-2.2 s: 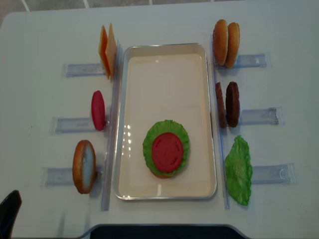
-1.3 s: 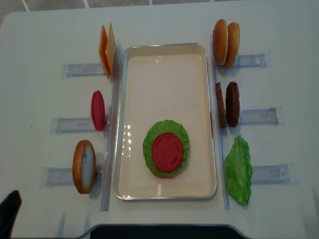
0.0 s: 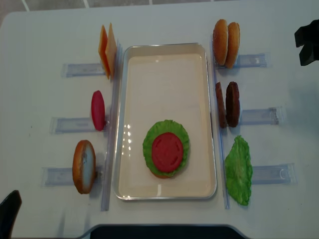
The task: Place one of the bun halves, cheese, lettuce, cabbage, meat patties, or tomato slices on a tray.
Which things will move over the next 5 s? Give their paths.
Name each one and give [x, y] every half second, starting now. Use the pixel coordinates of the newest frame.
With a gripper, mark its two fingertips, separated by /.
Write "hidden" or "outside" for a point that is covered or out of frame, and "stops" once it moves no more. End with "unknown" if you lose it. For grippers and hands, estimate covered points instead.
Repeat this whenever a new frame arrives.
brown meat patty: [221, 105] [221, 105] [221, 105] [221, 105] [221, 105] [221, 105] [221, 105] [221, 105] [223, 105] [225, 104] [227, 93]
robot's right gripper: outside [288, 64]/[315, 62] [227, 83]/[252, 82] [211, 92]/[235, 91] [206, 91]/[229, 90] [207, 91]/[230, 89] [206, 90]/[229, 88] [205, 96]/[227, 94] [209, 103]/[227, 101] [221, 100]/[228, 99] [223, 88]/[230, 87]

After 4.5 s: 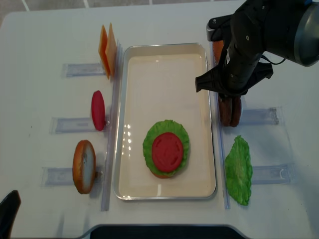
brown meat patty: [225, 104] [227, 92] [222, 92] [194, 123] [178, 133] [162, 142] [159, 143] [163, 138] [163, 142] [164, 143] [167, 145]
robot's right gripper: [221, 100]/[228, 99] [222, 88]/[230, 86] [216, 79]/[224, 79] [179, 116]/[186, 115] [142, 124]/[149, 124] [133, 137]/[139, 137] [139, 136]/[145, 137] [143, 131]/[149, 131] [145, 137]/[150, 137] [145, 137]/[151, 137] [140, 140]/[161, 140]

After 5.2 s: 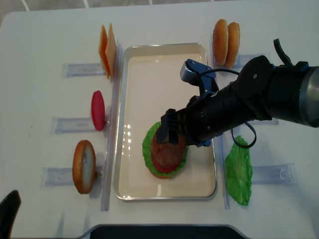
robot's right gripper: [140, 142]/[164, 141] [145, 135]/[172, 133] [154, 120]/[183, 115] [168, 100]/[200, 89] [190, 77]/[222, 67] [282, 34]/[316, 29] outside outside outside outside outside

